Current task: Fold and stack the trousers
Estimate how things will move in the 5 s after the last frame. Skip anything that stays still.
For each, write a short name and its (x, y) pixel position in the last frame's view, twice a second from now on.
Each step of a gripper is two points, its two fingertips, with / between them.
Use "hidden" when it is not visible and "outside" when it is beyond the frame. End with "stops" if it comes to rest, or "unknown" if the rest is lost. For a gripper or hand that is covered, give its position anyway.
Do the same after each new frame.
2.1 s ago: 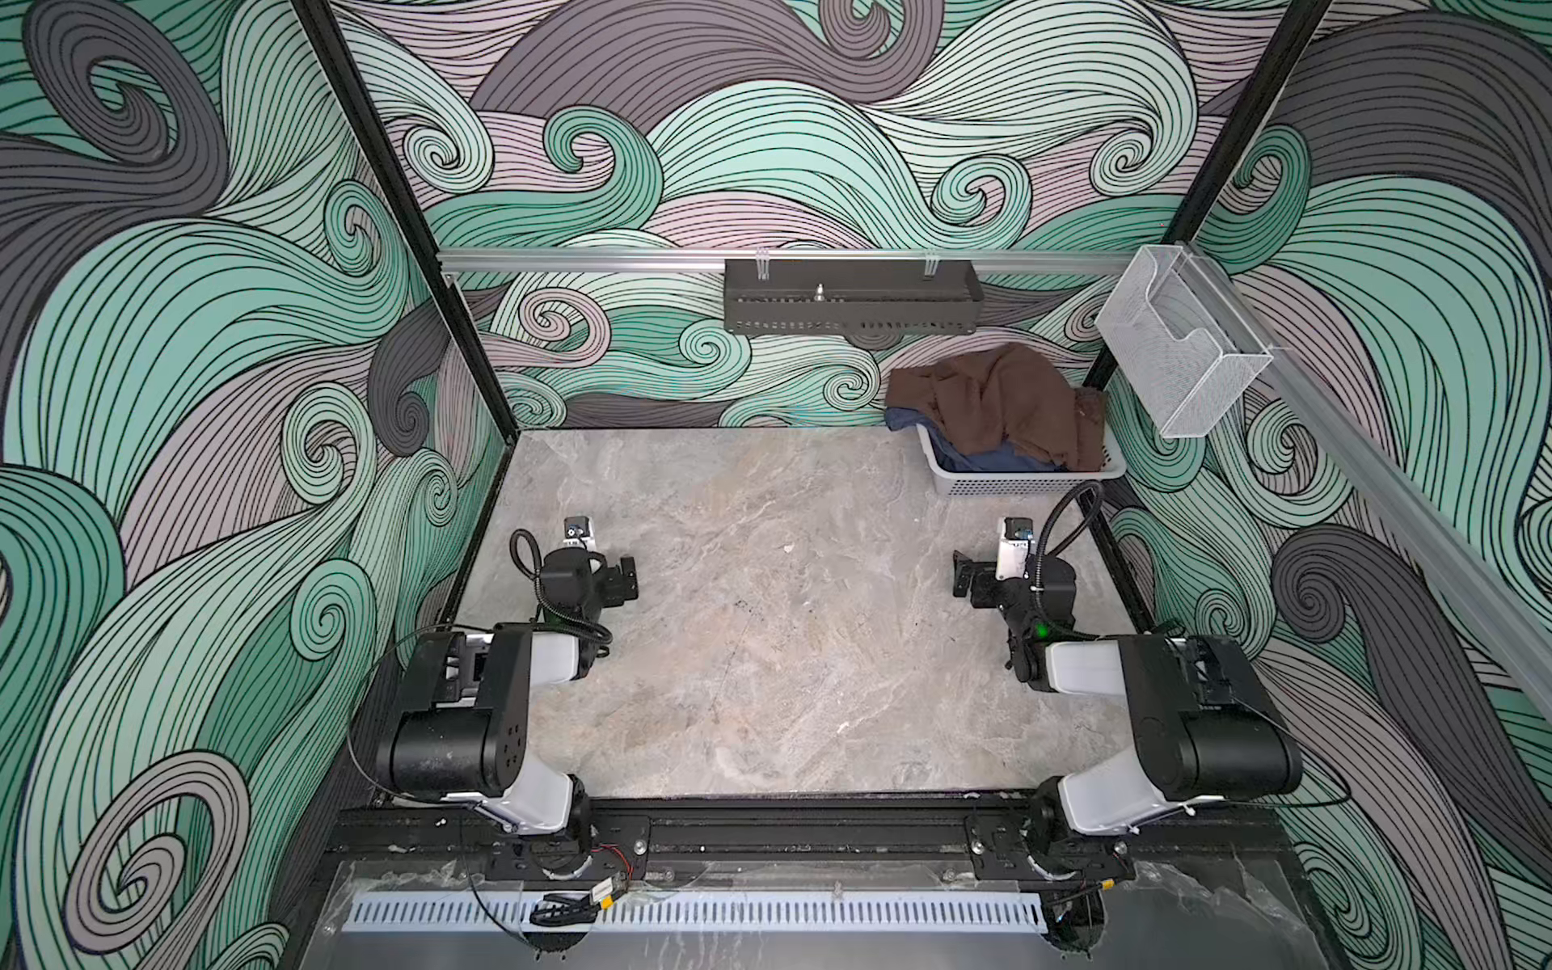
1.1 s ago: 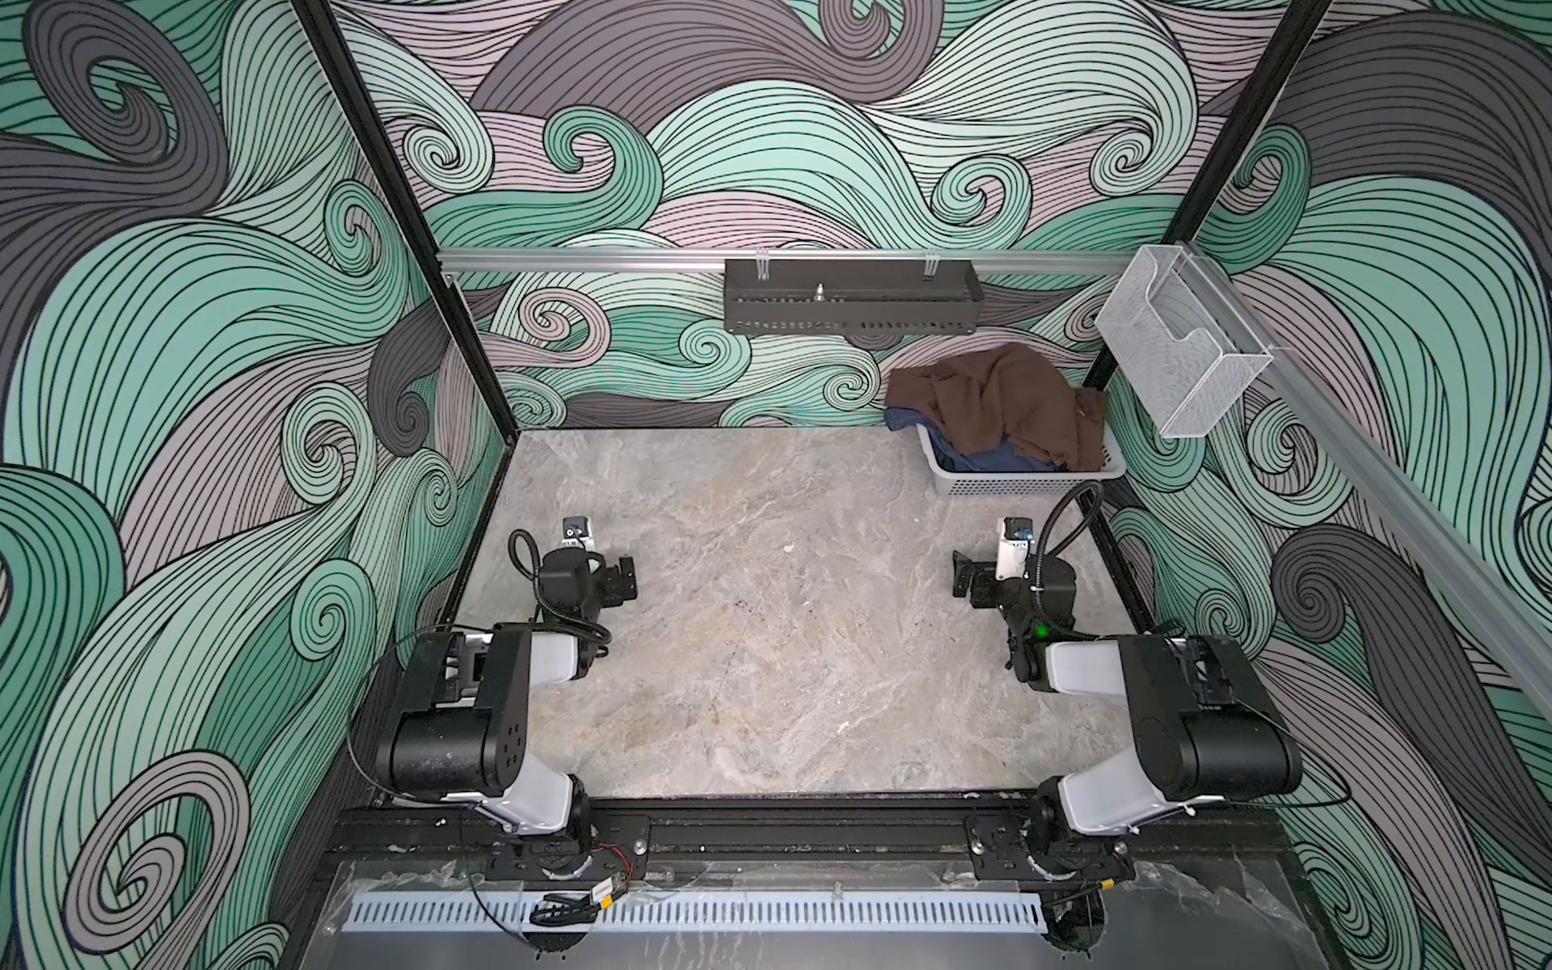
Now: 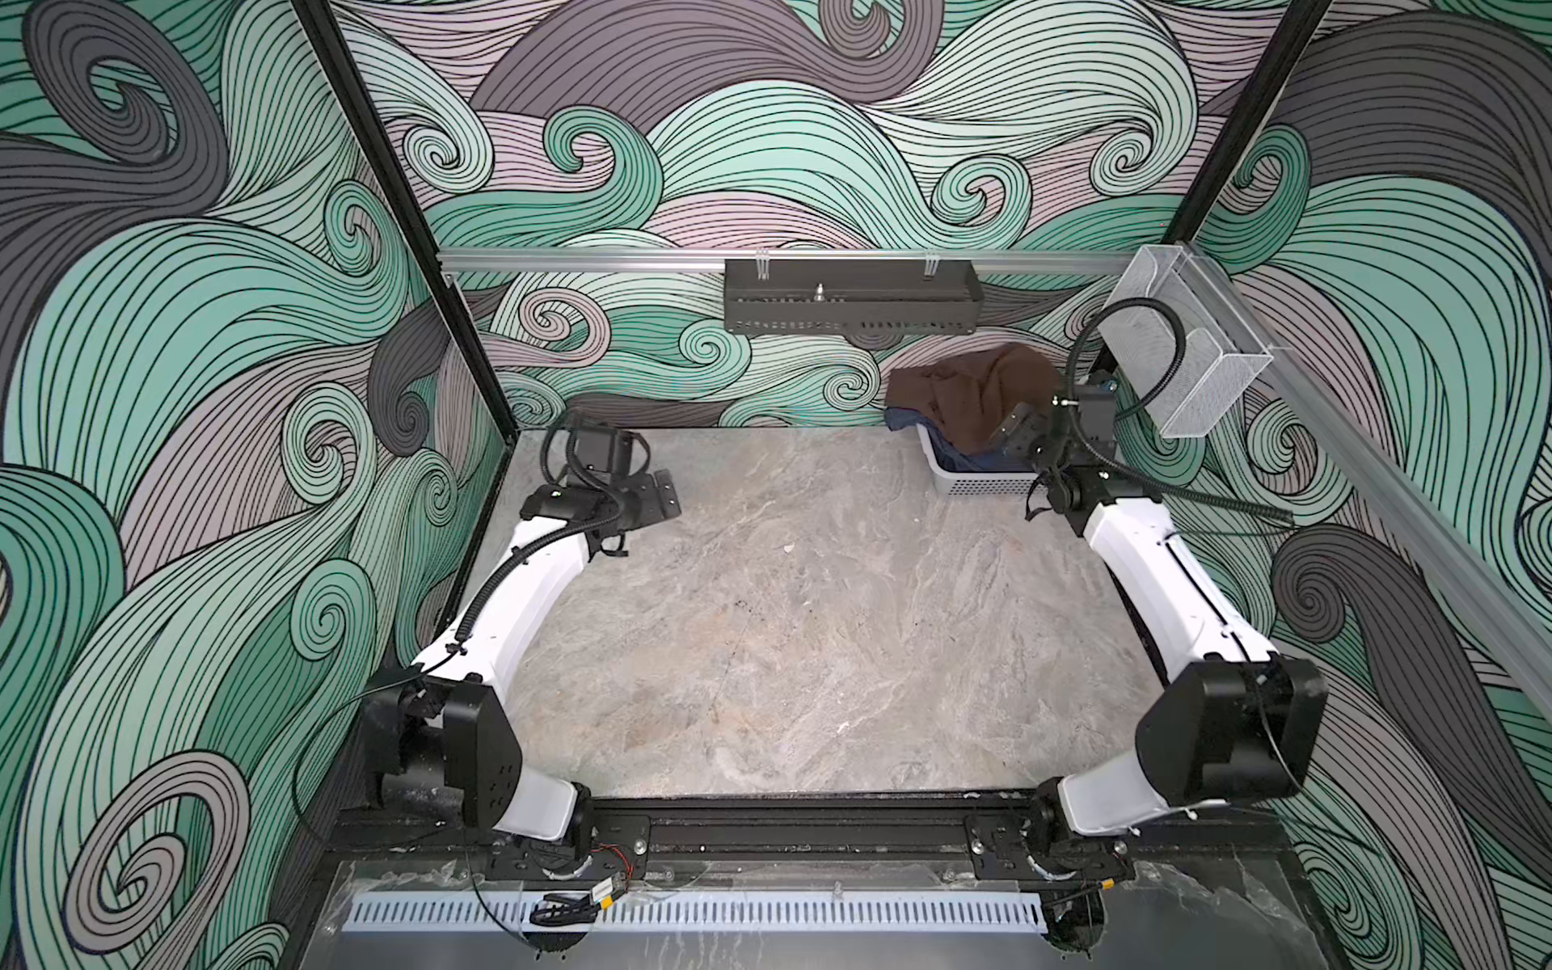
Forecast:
brown trousers: (1002, 405) (1002, 405) (1002, 405) (1002, 405) (1002, 398) (1014, 367) (997, 383) (916, 475) (822, 584) stops
left gripper: (667, 473)/(677, 512) (723, 492)/(730, 536) (725, 495)/(732, 538) (723, 504)/(730, 548) (723, 490)/(730, 536) (713, 482)/(720, 530) (695, 478)/(700, 529) (680, 486)/(685, 538) (667, 497)/(672, 550) (675, 519)/(682, 571) (701, 548)/(713, 592)
right gripper: (1016, 410)/(997, 441) (1011, 376)/(989, 407) (1002, 361)/(980, 390) (1002, 381)/(987, 407) (1021, 347)/(1016, 359) (1053, 284)/(1046, 298) (1035, 295)/(1027, 311) (941, 388)/(936, 404) (832, 497)/(829, 512) (863, 541)/(856, 582) (929, 614)/(909, 643)

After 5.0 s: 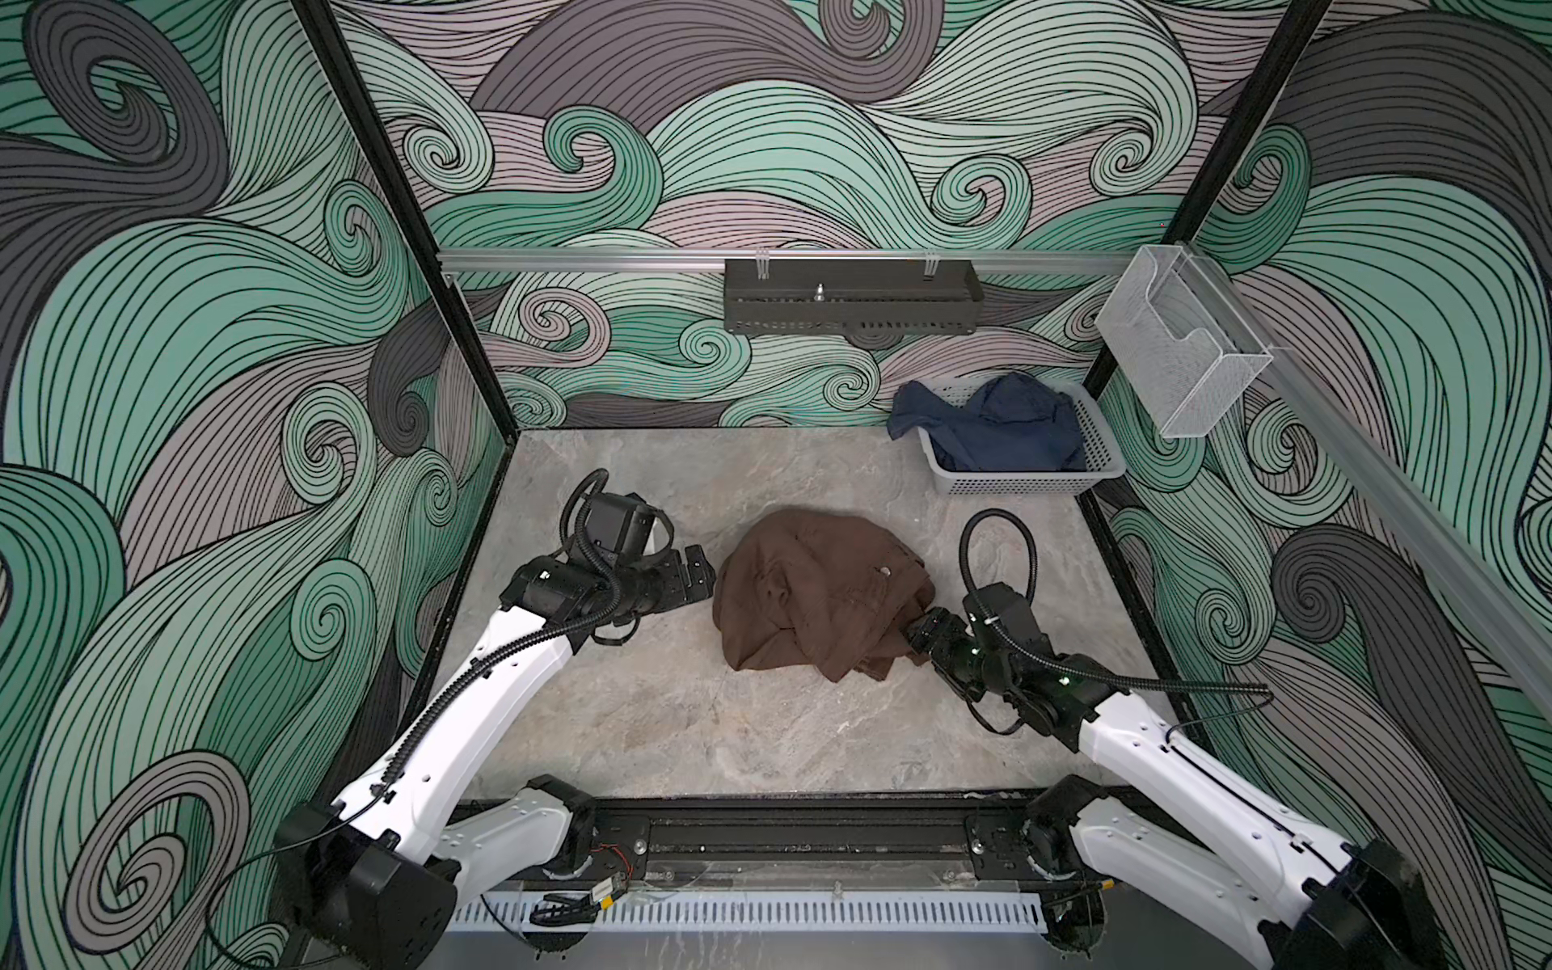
brown trousers: (820, 592) (820, 592) (820, 592) (820, 592) (822, 597) (868, 592) (895, 584) (897, 584) (897, 584) (783, 530) (812, 550)
left gripper: (701, 548)/(713, 592) (696, 567)/(713, 609) (683, 572)/(702, 612) (669, 577)/(691, 616) (677, 567)/(701, 606) (754, 587)/(766, 621) (769, 601)/(778, 640) (795, 621)/(795, 633) (765, 580)/(765, 590) (643, 435)/(646, 448) (633, 432)/(640, 468)
right gripper: (929, 614)/(909, 643) (895, 640)/(875, 664) (869, 649)/(856, 666) (844, 657)/(837, 667) (926, 577)/(924, 592) (1006, 519)/(1006, 531) (1026, 497)/(1026, 509) (1023, 495)/(1023, 507) (1021, 495)/(1021, 507) (961, 456)/(961, 468) (1035, 466)/(1035, 478)

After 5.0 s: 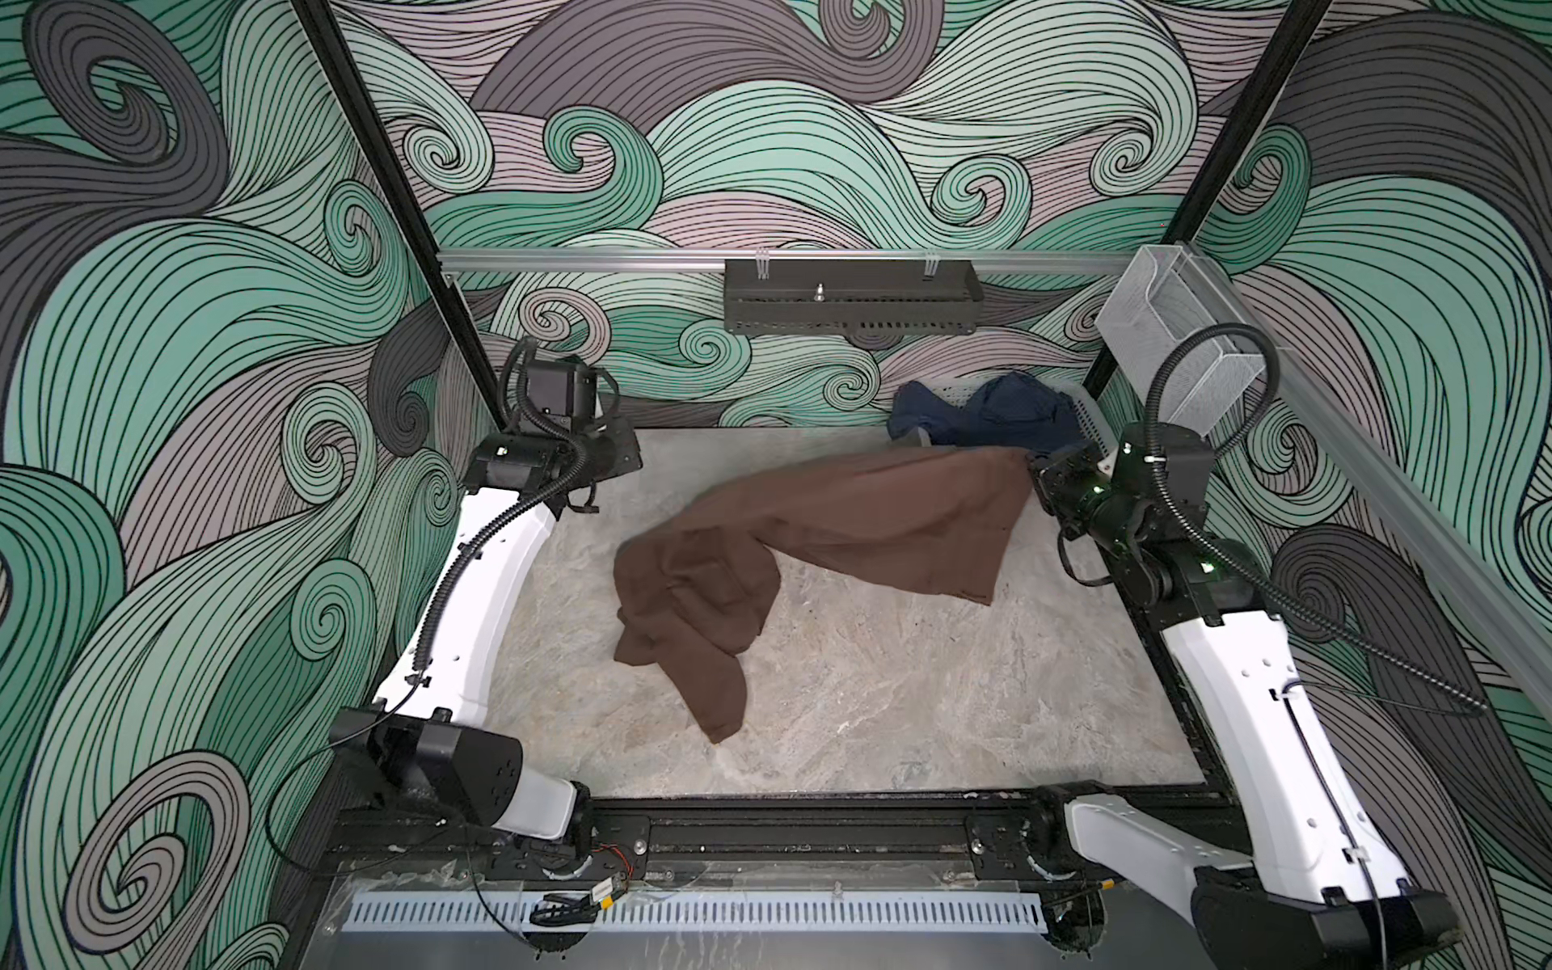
brown trousers: (812, 550) (883, 589) (883, 589) (846, 582) (810, 574) (787, 573) stops
left gripper: (633, 432)/(640, 468) (655, 543)/(667, 582) (694, 584)/(691, 599) (629, 543)/(628, 557) (565, 502)/(564, 515) (528, 489)/(527, 501) (534, 517)/(529, 529) (531, 555)/(526, 616) (511, 578)/(518, 630) (499, 592)/(507, 635) (495, 590)/(500, 633)
right gripper: (1035, 466)/(1035, 478) (1065, 526)/(1065, 538) (1052, 526)/(1052, 538) (1043, 522)/(1043, 534) (1034, 517)/(1034, 529) (1027, 514)/(1027, 526) (1026, 514)/(1026, 526) (1026, 521)/(1026, 533) (1012, 507)/(1012, 519) (999, 497)/(999, 509) (991, 494)/(991, 506)

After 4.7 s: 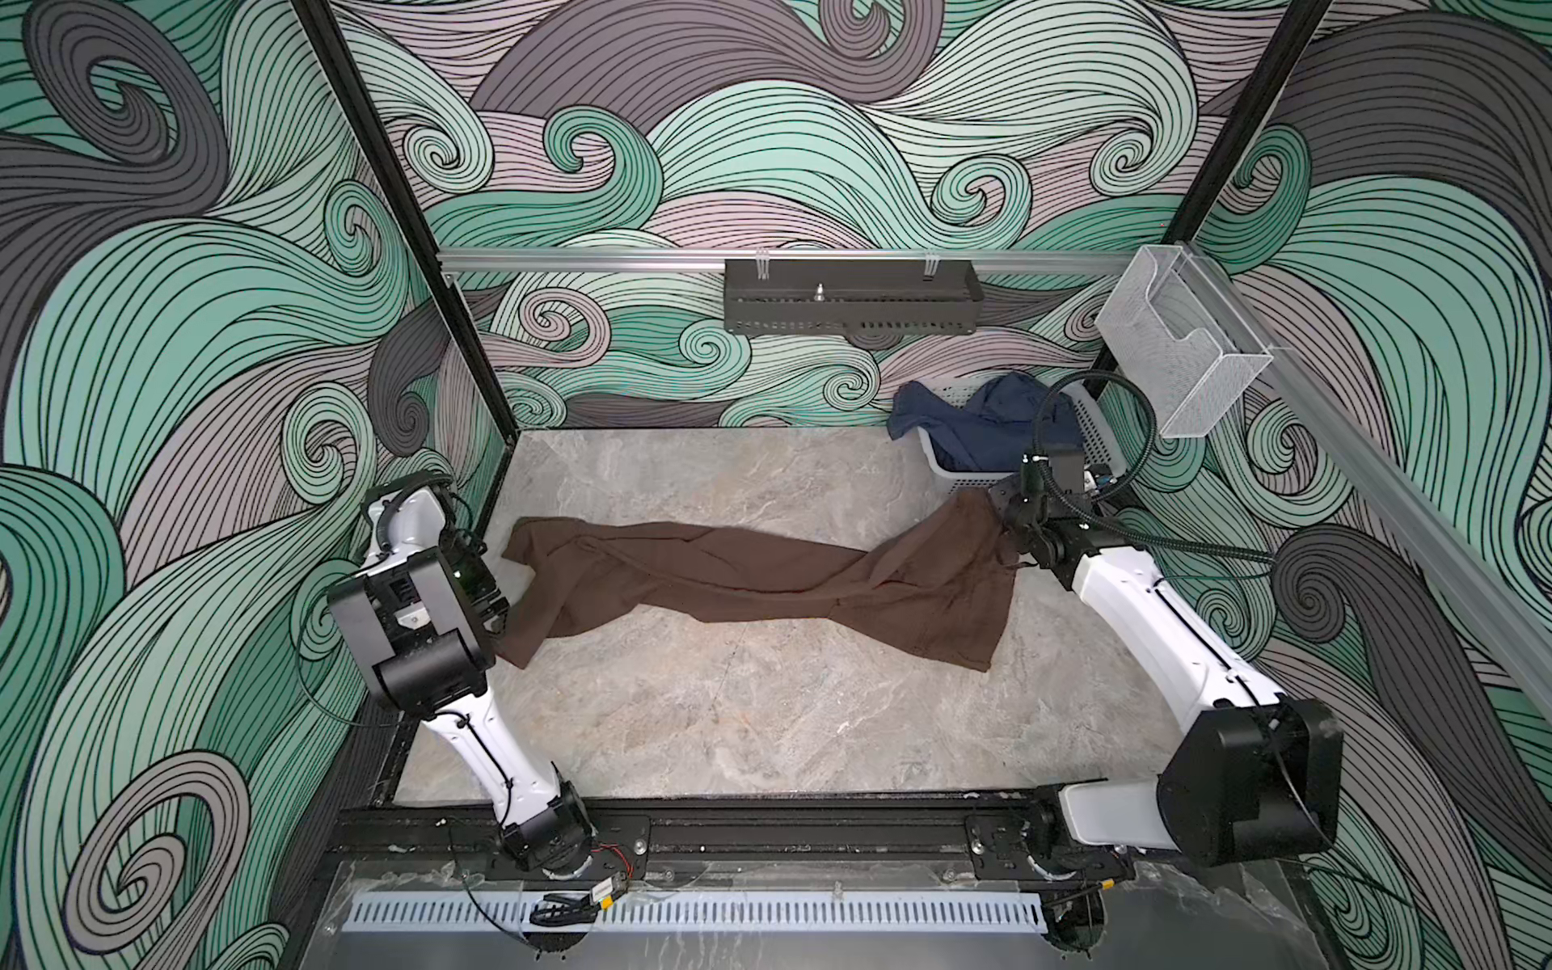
left gripper: (497, 594)/(504, 635) (493, 587)/(497, 632) (498, 588)/(500, 630) (510, 595)/(506, 627) (488, 565)/(488, 577) (458, 533)/(458, 545) (481, 583)/(481, 595) (485, 595)/(485, 607) (488, 598)/(488, 610) (477, 592)/(477, 604) (445, 595)/(445, 607)
right gripper: (994, 495)/(994, 507) (989, 493)/(989, 505) (984, 493)/(985, 505) (984, 497)/(986, 509) (1011, 499)/(1011, 511) (1043, 487)/(1043, 499) (1041, 508)/(1041, 520) (1040, 512)/(1040, 524) (1040, 512)/(1040, 524) (1045, 513)/(1045, 525) (1068, 524)/(1068, 536)

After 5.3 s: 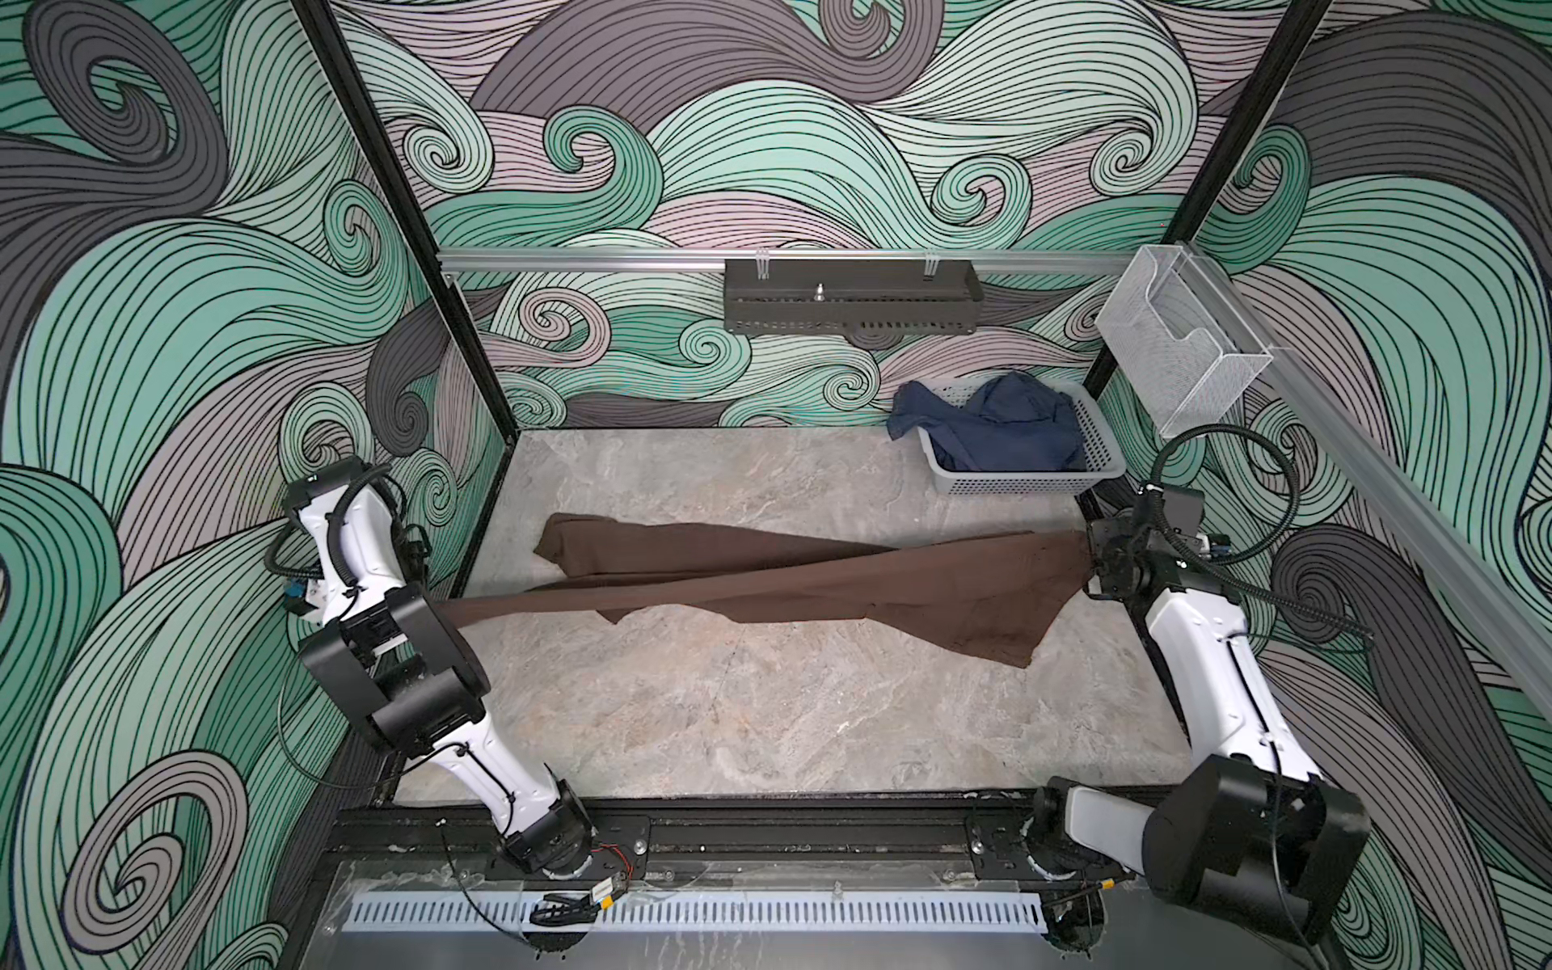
brown trousers: (800, 584) (803, 597) (805, 609) (776, 570) (776, 643) (776, 658) (776, 666) stops
left gripper: (424, 601)/(424, 614) (427, 609)/(427, 621) (429, 616)/(429, 628) (439, 660)/(439, 672) (422, 664)/(422, 677) (418, 660)/(418, 672) (413, 631)/(417, 658) (490, 568)/(481, 626) (570, 561)/(547, 615) (587, 542)/(569, 575) (566, 503)/(559, 515)
right gripper: (1086, 533)/(1086, 546) (1079, 531)/(1079, 543) (1072, 529)/(1072, 541) (1103, 563)/(1103, 575) (1074, 681)/(1074, 694) (1087, 691)/(1087, 703) (1090, 629)/(1096, 666) (1009, 574)/(1029, 627) (972, 583)/(1000, 636) (965, 591)/(986, 628) (964, 590)/(974, 605)

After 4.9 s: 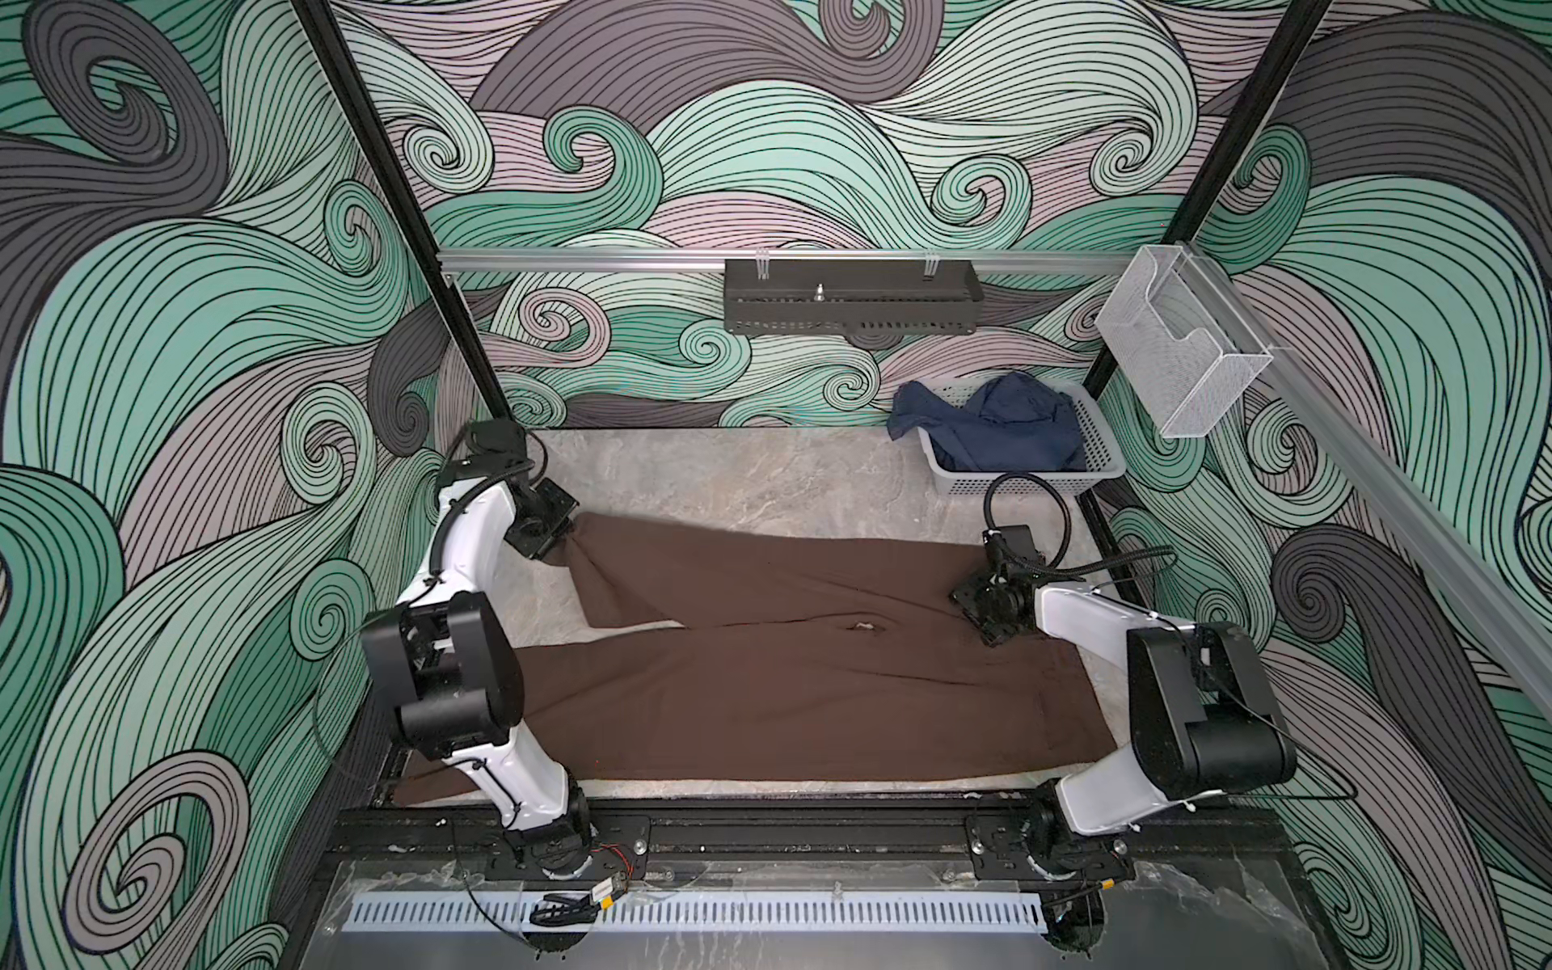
left gripper: (575, 512)/(567, 524) (616, 509)/(608, 519) (712, 532)/(703, 539) (796, 562)/(783, 562) (781, 572)/(742, 577) (766, 573)/(724, 579) (752, 566)/(726, 569) (738, 558)/(727, 558) (601, 525)/(593, 532) (522, 533)/(515, 544) (517, 559)/(508, 573)
right gripper: (963, 594)/(972, 609) (964, 584)/(974, 599) (963, 579)/(973, 594) (963, 578)/(973, 594) (964, 586)/(981, 611) (965, 589)/(985, 618) (965, 588)/(985, 617) (965, 587)/(985, 616) (988, 577)/(1010, 609) (1011, 575)/(1032, 609) (1034, 581)/(1052, 616)

